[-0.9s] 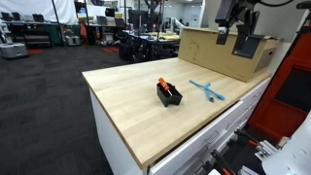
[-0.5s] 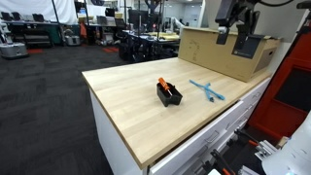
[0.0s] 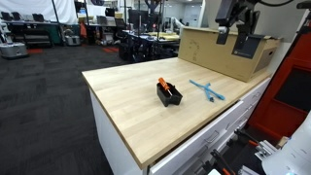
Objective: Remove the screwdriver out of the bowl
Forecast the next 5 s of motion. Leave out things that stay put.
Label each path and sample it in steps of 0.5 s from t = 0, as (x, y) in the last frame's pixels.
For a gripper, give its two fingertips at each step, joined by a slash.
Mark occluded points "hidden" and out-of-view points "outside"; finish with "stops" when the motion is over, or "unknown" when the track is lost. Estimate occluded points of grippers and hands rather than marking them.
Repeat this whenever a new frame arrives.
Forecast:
gripper: (236, 49)/(220, 44) (236, 49)/(220, 44) (228, 53)/(212, 51) (201, 57)/(183, 58) (197, 59)/(181, 62) (194, 64)/(179, 67) (180, 80)/(168, 84) (171, 80)/(159, 83) (169, 79)/(157, 81) (166, 81)/(156, 83) (161, 82)/(157, 83)

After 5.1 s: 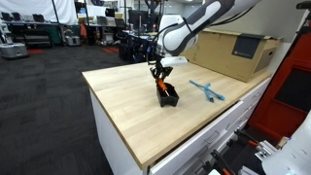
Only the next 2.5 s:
orange-handled screwdriver: (164, 88) (165, 82) (176, 74) (187, 71) (184, 85) (182, 88)
gripper: (161, 82)/(157, 83) (162, 75)/(158, 76) (171, 60)/(166, 60) (185, 64)/(180, 66) (182, 80)/(178, 82) (183, 73)/(173, 76)

